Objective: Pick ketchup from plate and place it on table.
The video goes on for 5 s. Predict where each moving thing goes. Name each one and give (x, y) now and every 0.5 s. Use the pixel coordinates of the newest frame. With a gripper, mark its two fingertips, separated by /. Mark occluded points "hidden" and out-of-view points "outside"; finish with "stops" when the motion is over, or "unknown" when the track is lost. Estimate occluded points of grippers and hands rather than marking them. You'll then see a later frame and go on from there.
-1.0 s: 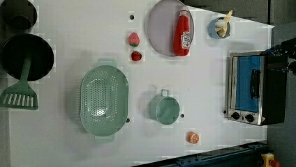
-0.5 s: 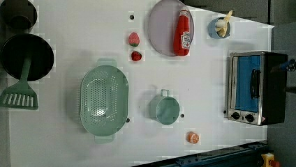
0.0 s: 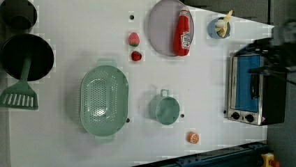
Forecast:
red ketchup bottle: (182, 33) (182, 33) (182, 33) (182, 33) (182, 31) (181, 30) (202, 28) (240, 24) (248, 47) (224, 71) (203, 81)
black robot gripper: (233, 54)/(248, 71) (197, 55)/(212, 64) (185, 43)/(200, 49) (174, 39)/(188, 42) (172, 38)/(184, 39) (171, 38)/(182, 37) (190, 35)/(201, 35) (225, 31)/(237, 32) (234, 53)/(246, 55) (212, 77)/(223, 77) (193, 85)/(203, 85)

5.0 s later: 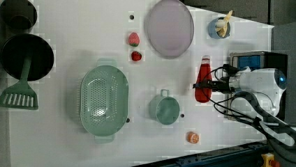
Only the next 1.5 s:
red ketchup bottle: (204, 81) (196, 83) stops
black robot gripper: (193, 86)/(203, 85) (194, 79)/(207, 84) (216, 56)/(230, 67) (258, 37)/(269, 54)

